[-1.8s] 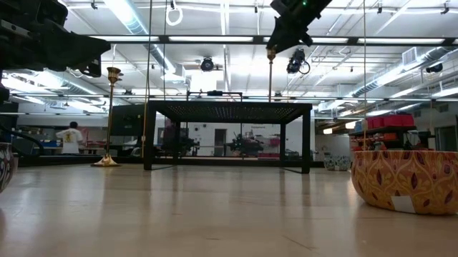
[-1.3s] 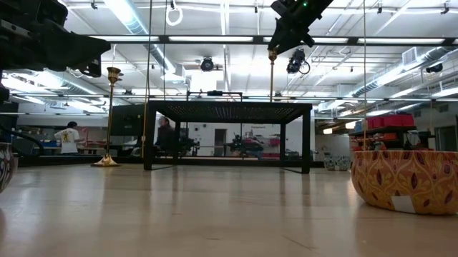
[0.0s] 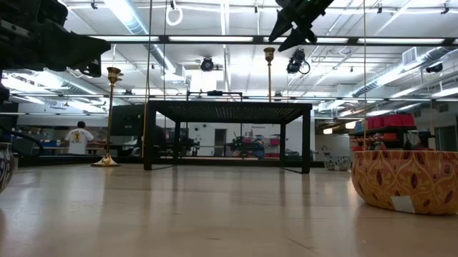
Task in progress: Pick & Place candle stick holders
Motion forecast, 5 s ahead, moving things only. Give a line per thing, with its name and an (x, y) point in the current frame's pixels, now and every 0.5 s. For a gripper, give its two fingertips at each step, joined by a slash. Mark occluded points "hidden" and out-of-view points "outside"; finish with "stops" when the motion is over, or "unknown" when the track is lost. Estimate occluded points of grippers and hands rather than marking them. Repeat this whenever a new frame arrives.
robot's right gripper: (269, 40)/(279, 49) (291, 35)/(299, 44) (310, 45)/(316, 53) (334, 58)/(334, 65) (354, 91)/(349, 95) (342, 108)/(335, 109) (333, 125)/(331, 124) (328, 138)/(327, 136) (339, 154)/(337, 150) (341, 156)/(340, 153) (342, 154)/(344, 146)

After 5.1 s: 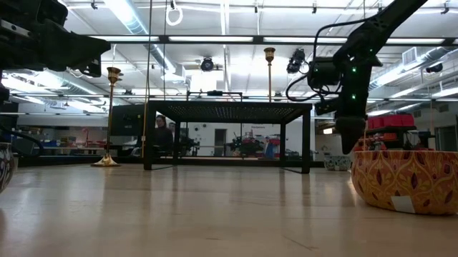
blue and white patterned candle holder: (337, 163) (337, 163) (337, 163) (337, 163) (337, 163) (338, 160) (340, 138) (334, 119) (329, 100) (323, 81) (301, 67)
robot's right gripper: (343, 154)/(345, 146) (338, 155)/(343, 149) (332, 164)/(338, 158) (333, 168)/(338, 162) (333, 168)/(338, 163) (333, 164)/(338, 159) (335, 143)/(341, 139) (333, 129)/(339, 127) (330, 104)/(334, 104) (321, 82)/(322, 87) (301, 66)/(297, 75)

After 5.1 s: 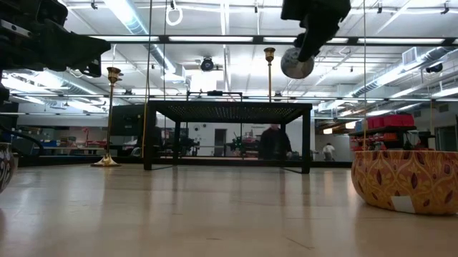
blue and white patterned candle holder: (297, 64) (273, 51) (239, 39) (214, 43) (208, 69) (211, 77) (212, 84) (212, 91) (209, 95) stops
robot's right gripper: (298, 64)/(292, 73) (279, 49)/(272, 61) (239, 41)/(237, 49) (210, 44)/(215, 51) (204, 70)/(210, 74) (206, 81)/(212, 83) (208, 82)/(214, 86) (208, 92)/(214, 95) (205, 96)/(209, 97) (205, 96)/(210, 98) (207, 92)/(212, 94)

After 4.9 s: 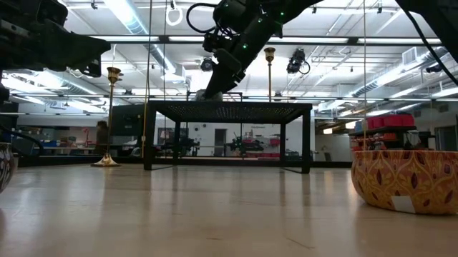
robot's right gripper: (205, 96)/(211, 98) (225, 61)/(227, 66) (242, 34)/(240, 44) (282, 46)/(271, 58) (303, 27)/(280, 43) outside outside outside outside outside/(344, 93) outside/(346, 129)

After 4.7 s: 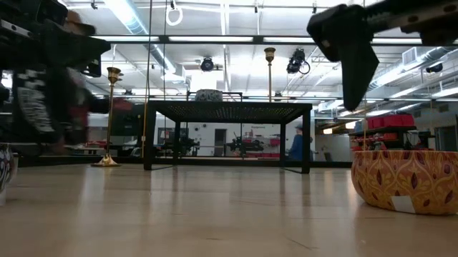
orange patterned candle holder: (412, 181) (412, 181) (412, 181) (412, 181) (412, 181) (412, 181) (410, 181) (390, 146) (344, 81) (302, 42) (272, 52)
robot's right gripper: (452, 107)/(342, 111) (450, 127)/(340, 130) outside/(357, 97) outside/(353, 114) (447, 172)/(338, 160) (440, 195)/(337, 175) (434, 193)/(342, 176) (418, 164)/(333, 154) (384, 84)/(325, 93) (299, 29)/(271, 45) (255, 50)/(247, 58)

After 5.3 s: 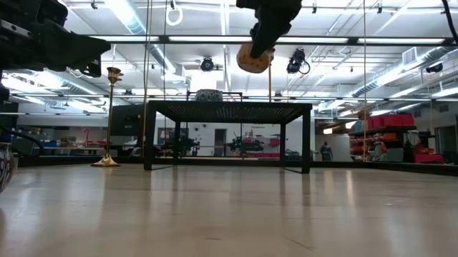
orange patterned candle holder: (254, 58) (249, 55) (237, 53) (230, 66) (230, 87) (240, 100) (241, 99) (240, 92) (241, 85) (240, 81) (238, 84)
robot's right gripper: (252, 59)/(249, 66) (249, 59)/(254, 66) (233, 51)/(239, 57) (220, 64)/(227, 67) (221, 92)/(229, 92) (234, 103)/(241, 104) (236, 104)/(242, 104) (229, 83)/(236, 84) (237, 88)/(242, 89) (235, 81)/(239, 83) (231, 87)/(236, 89)

